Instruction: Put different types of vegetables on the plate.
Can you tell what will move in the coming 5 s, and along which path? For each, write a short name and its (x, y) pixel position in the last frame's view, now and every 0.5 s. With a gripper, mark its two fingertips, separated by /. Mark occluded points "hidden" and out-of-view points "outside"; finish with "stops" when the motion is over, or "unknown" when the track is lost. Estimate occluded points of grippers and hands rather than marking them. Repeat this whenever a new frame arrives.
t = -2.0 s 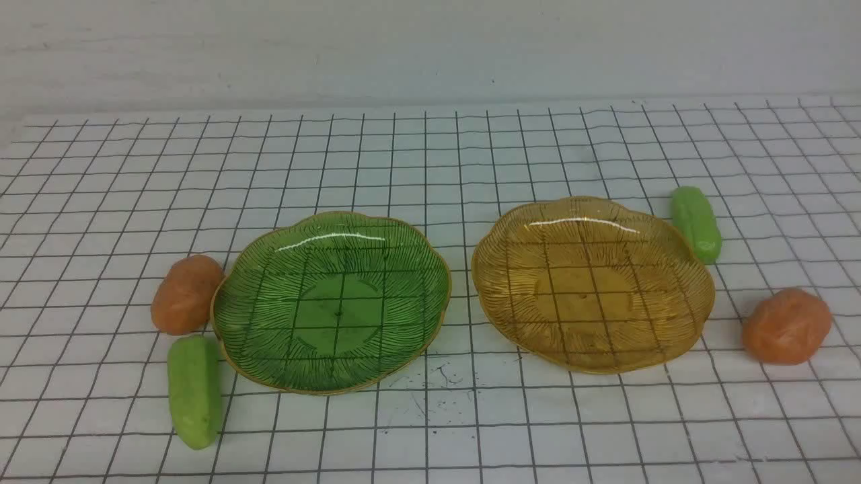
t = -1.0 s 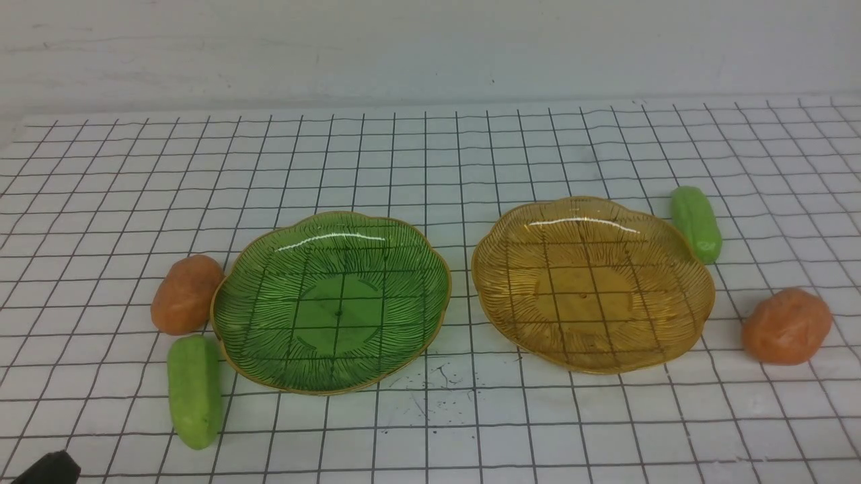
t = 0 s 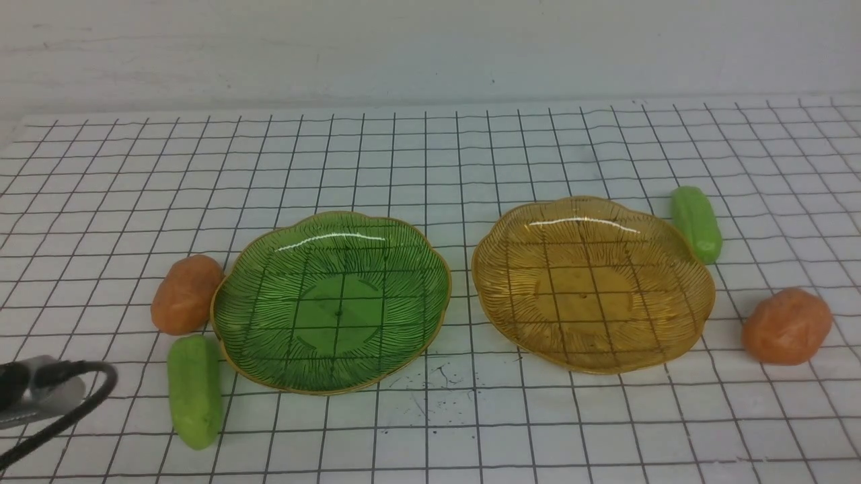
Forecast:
green cucumber: (195, 391) (195, 391) (195, 391) (195, 391) (211, 367) (274, 280) (299, 301) (293, 309) stops
green cucumber: (697, 225) (697, 225) (697, 225) (697, 225) (697, 225) (697, 225) (697, 225) (697, 225) (697, 225) (718, 148) (472, 134)
robot's left gripper: outside (118, 432)/(124, 431) (138, 383)/(196, 375) (164, 411)/(228, 403) (146, 433)/(188, 430) (264, 285)/(300, 289) (286, 302)/(341, 308) (304, 341)/(316, 342) (277, 354)/(277, 354) (241, 335)/(241, 335) (216, 308)/(216, 308)
robot's right gripper: outside outside outside (858, 345)/(858, 345) (860, 342)/(860, 342) (821, 340)/(821, 340) outside (735, 180)/(796, 186) (680, 203)/(734, 209) (696, 134)/(731, 139) (430, 135)/(463, 140)

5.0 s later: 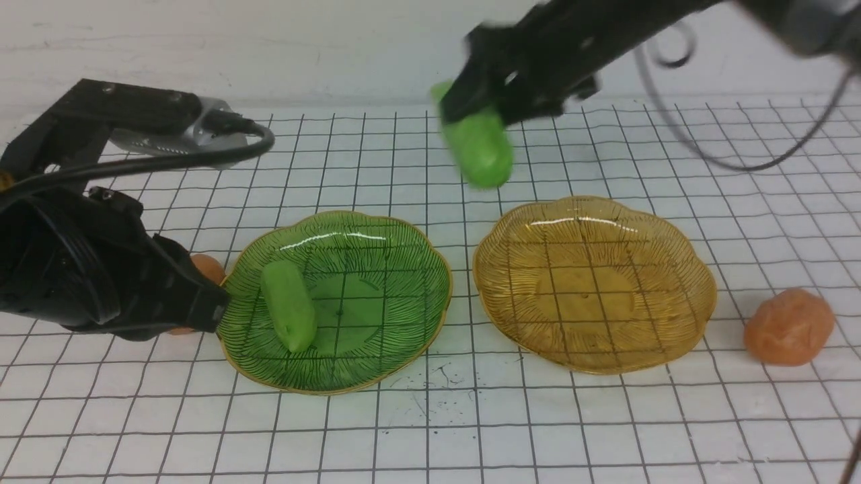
green cucumber: (472, 134) (377, 254) (357, 279) (370, 268) stops
brown potato: (188, 294) (188, 294) (188, 294) (188, 294) (188, 294) (185, 296) (257, 286) (458, 251) (559, 266) (577, 300) (597, 310)
robot's left gripper: (216, 308)/(216, 308) (206, 318)/(206, 318) (115, 289)/(115, 289) (158, 263)/(160, 263) (143, 239)/(202, 246) (163, 273)/(218, 276) (150, 203)/(202, 206) (453, 179)/(505, 189) (563, 224)/(611, 238) (556, 250)/(617, 268) (554, 207)/(592, 218)
robot's right gripper: (430, 135)/(463, 140) (342, 235)/(390, 229) (409, 141)/(455, 128) outside outside outside outside outside outside outside (813, 287)/outside

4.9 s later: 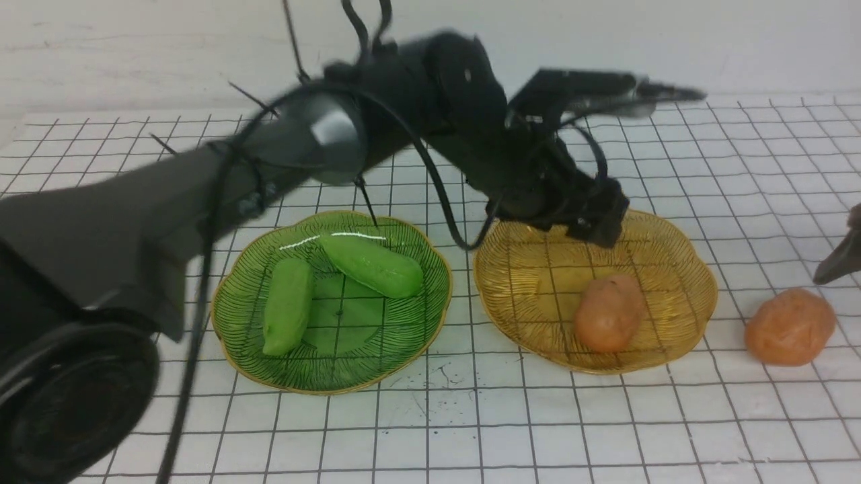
brown potato: (609, 313) (549, 296) (551, 297) stops
brown potato: (788, 327) (788, 327) (776, 286) (702, 286) (644, 282) (647, 284) (634, 280) stops
robot's left gripper: (560, 221)/(610, 234) (514, 195)/(514, 195) (491, 160)/(491, 160) (450, 72)/(450, 72) (336, 96)/(336, 96) (26, 276)/(26, 276) outside outside outside outside (30, 483)/(30, 483)
robot's right gripper: (822, 281)/outside (780, 292)/(834, 337) (772, 291)/(811, 325) (668, 239)/(705, 266) (635, 231)/(689, 257) (845, 21)/(846, 21) outside outside outside stops

